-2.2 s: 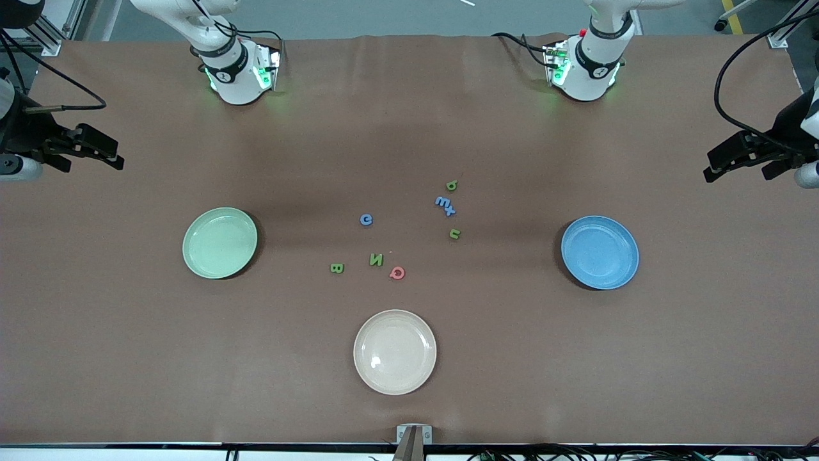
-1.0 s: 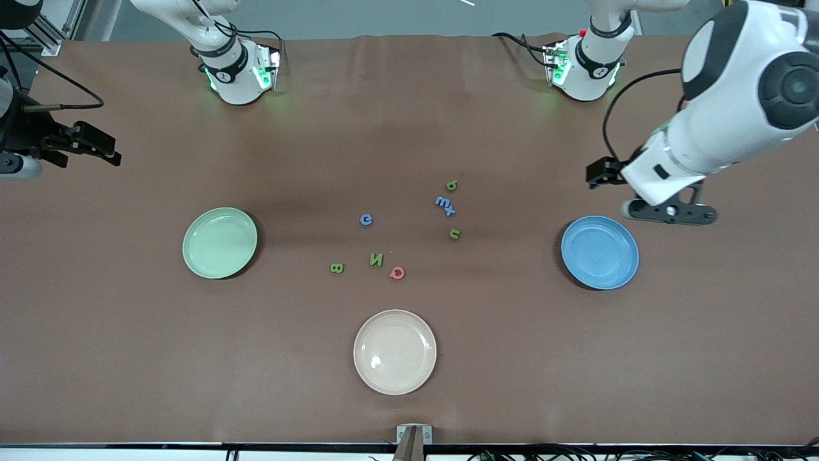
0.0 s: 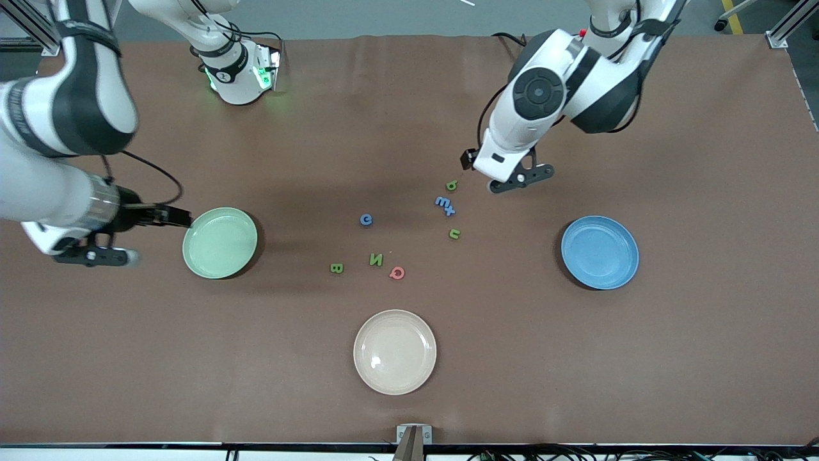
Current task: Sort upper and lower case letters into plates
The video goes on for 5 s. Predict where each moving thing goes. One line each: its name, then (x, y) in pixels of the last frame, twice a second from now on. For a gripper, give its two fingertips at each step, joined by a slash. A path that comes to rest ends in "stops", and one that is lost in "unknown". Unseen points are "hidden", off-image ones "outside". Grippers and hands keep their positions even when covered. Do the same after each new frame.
robot's left gripper: (473, 166)/(509, 155) (445, 170)/(476, 159) (442, 177)/(471, 166) (436, 183)/(463, 173) (438, 187)/(463, 177) (442, 190)/(465, 181) (440, 191)/(463, 182) (440, 191)/(462, 181) (439, 189)/(458, 180) stops
robot's right gripper: (146, 221)/(187, 222) (229, 248)/(265, 255) (293, 254)/(326, 265) (315, 258)/(346, 267) (322, 257)/(349, 265) (323, 263)/(343, 268) (326, 265)/(339, 268) (306, 263)/(317, 266) (232, 253)/(245, 254) (217, 235)/(229, 236) (212, 232)/(224, 232)

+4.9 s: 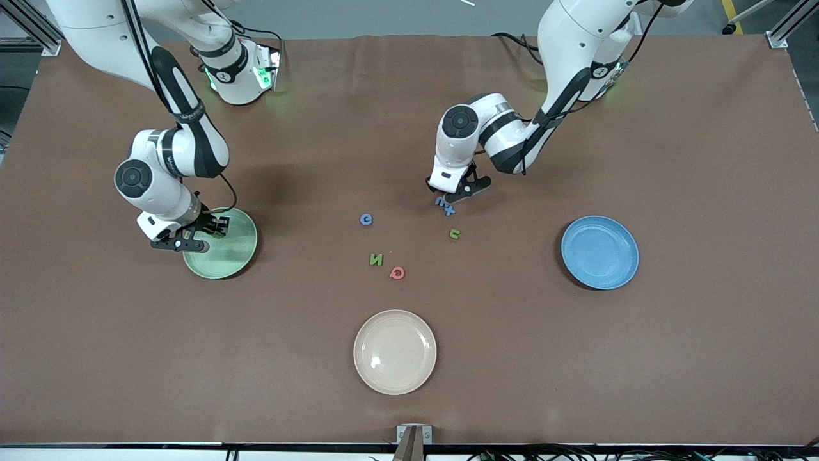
blue letter G: (366, 219) (366, 219) (366, 219) (366, 219) (366, 219) (366, 219) (366, 219) (363, 220) (317, 237) (231, 247) (203, 247)
robot's left gripper: (440, 188)/(453, 182) (442, 187)/(452, 182) (449, 189)/(460, 184) (478, 193)/(490, 189) (533, 208)/(548, 208) (593, 223)/(607, 224) (595, 231)/(608, 233) (602, 234)/(615, 237) (600, 237)/(613, 240) (598, 237)/(614, 241) (578, 230)/(613, 232)
robot's right gripper: (211, 232)/(223, 232) (218, 229)/(230, 229) (221, 228)/(250, 229) (269, 225)/(301, 233) (325, 222)/(355, 231) (347, 215)/(374, 223) (353, 213)/(374, 219) (358, 216)/(369, 219) (319, 232)/(330, 236) (220, 248)/(233, 248) (184, 245)/(197, 245)

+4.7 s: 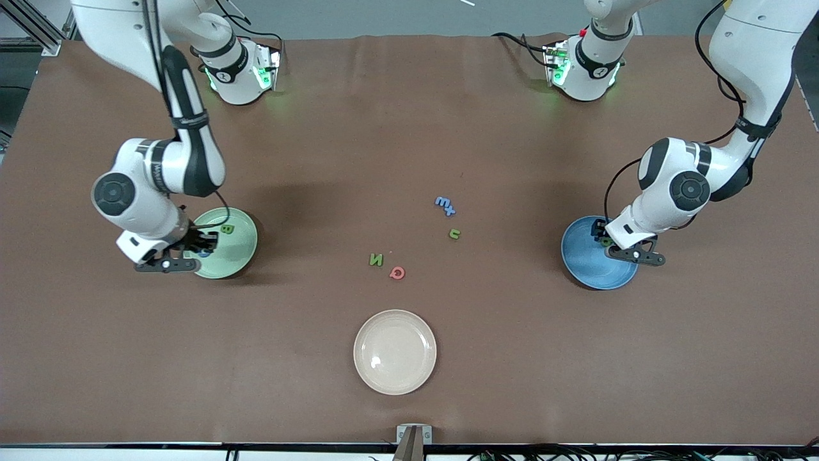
robot's left gripper: (597, 236)/(620, 240) (567, 227)/(603, 231) (518, 222)/(553, 230) (457, 217)/(490, 228) (444, 228)/(475, 236) (443, 233)/(471, 237) (439, 233)/(466, 235) (440, 233)/(462, 234) (442, 232)/(457, 234) (445, 232)/(455, 233) (464, 233)/(475, 233)
robot's right gripper: (197, 250)/(210, 249) (188, 244)/(201, 243) (200, 243)/(212, 242) (196, 242)/(212, 242) (198, 246)/(230, 246) (246, 246)/(278, 252) (286, 245)/(316, 259) (335, 245)/(363, 262) (352, 249)/(382, 259) (360, 252)/(387, 260) (367, 256)/(380, 259)

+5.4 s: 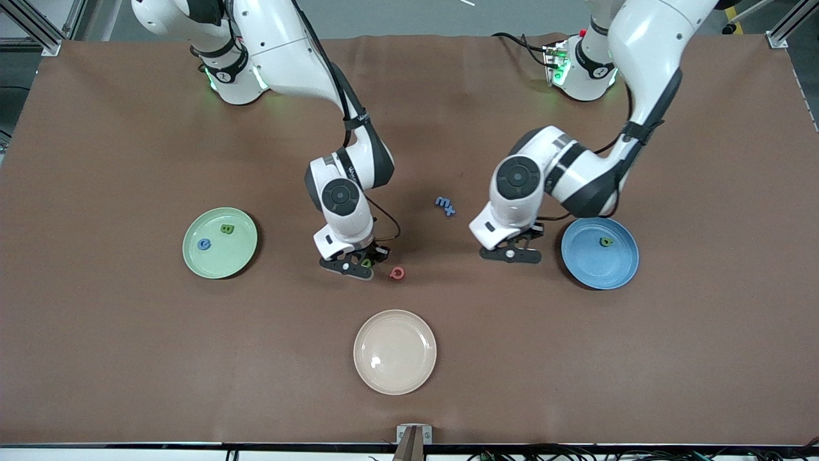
green letter N: (367, 261) (293, 257) (242, 250) (231, 243) (236, 242) (241, 241) stops
robot's left gripper: (505, 237)/(516, 238) (555, 247)/(566, 249) (582, 258)/(593, 261) (600, 264)/(610, 268) (595, 267)/(605, 271) (591, 267)/(611, 273) (544, 243)/(580, 246) (480, 215)/(514, 206) (452, 212)/(482, 201) (442, 215)/(472, 204) (441, 217)/(470, 207)
robot's right gripper: (361, 258)/(372, 260) (289, 259)/(302, 261) (231, 244)/(243, 244) (224, 241)/(236, 241) (232, 240)/(243, 240) (232, 240)/(243, 240) (226, 239)/(253, 239) (227, 240)/(261, 241) (299, 237)/(332, 247) (342, 248)/(370, 265) (368, 254)/(388, 279)

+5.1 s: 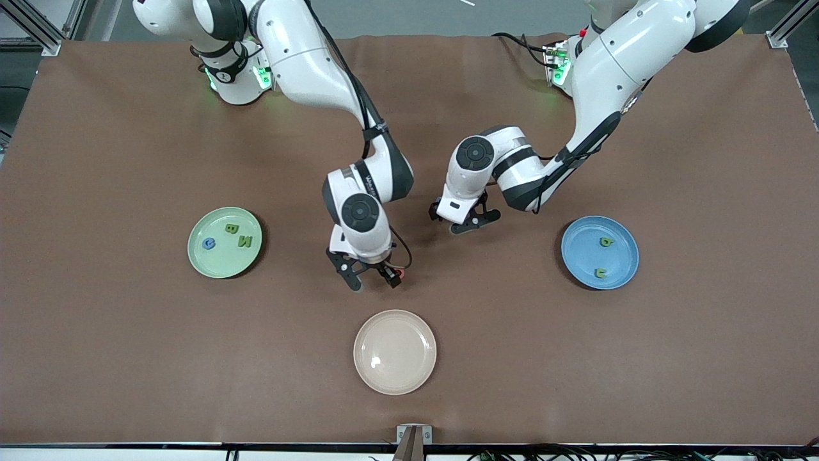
red letter Q: (397, 273) hidden (397, 273) hidden hidden hidden (211, 257) (217, 257) (223, 257) stops
robot's left gripper: (440, 217)/(468, 207) (444, 217)/(464, 210) (441, 216)/(461, 209) (442, 217)/(459, 211) (441, 216)/(457, 211) (444, 215)/(453, 212) (444, 215)/(453, 212) (460, 221)/(470, 219) (521, 224)/(531, 224) (563, 230)/(573, 230) (581, 237)/(591, 238)
robot's right gripper: (373, 255)/(392, 280) (383, 260)/(401, 286) (389, 261)/(405, 281) (396, 266)/(403, 275) (351, 264)/(361, 272) (271, 256)/(283, 261) (219, 251)/(232, 253) (211, 254)/(223, 255) (219, 255)/(231, 255) (218, 254)/(230, 255) (211, 253)/(236, 254)

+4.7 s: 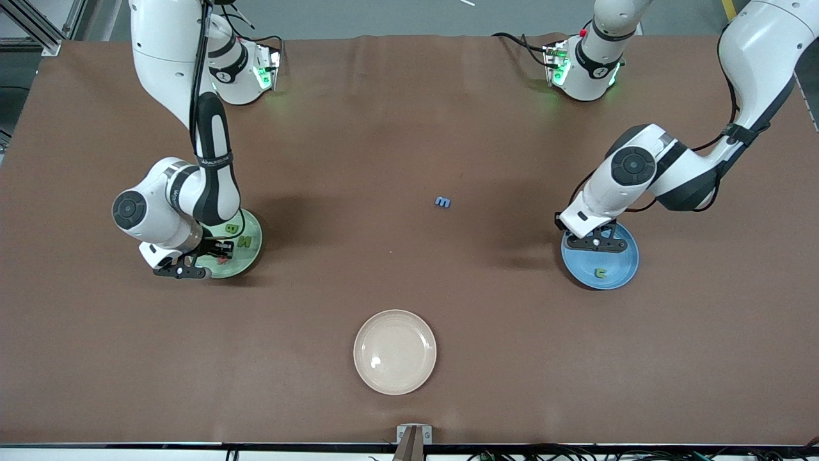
robot's left gripper: (569, 231)/(579, 232) (583, 238)/(592, 239) (584, 240)/(594, 241) (584, 240)/(594, 241) (566, 238)/(596, 239) (503, 216)/(539, 220) (432, 180)/(466, 189) (420, 189)/(451, 199) (424, 195)/(454, 204) (426, 198)/(455, 206) (430, 199)/(452, 205)
robot's right gripper: (218, 254)/(230, 254) (207, 253)/(238, 255) (192, 253)/(224, 255) (156, 251)/(190, 253) (123, 247)/(164, 250) (94, 223)/(138, 224) (79, 201)/(125, 201) (73, 196)/(120, 197) (54, 202)/(104, 203) (60, 196)/(109, 198) (64, 186)/(112, 187)

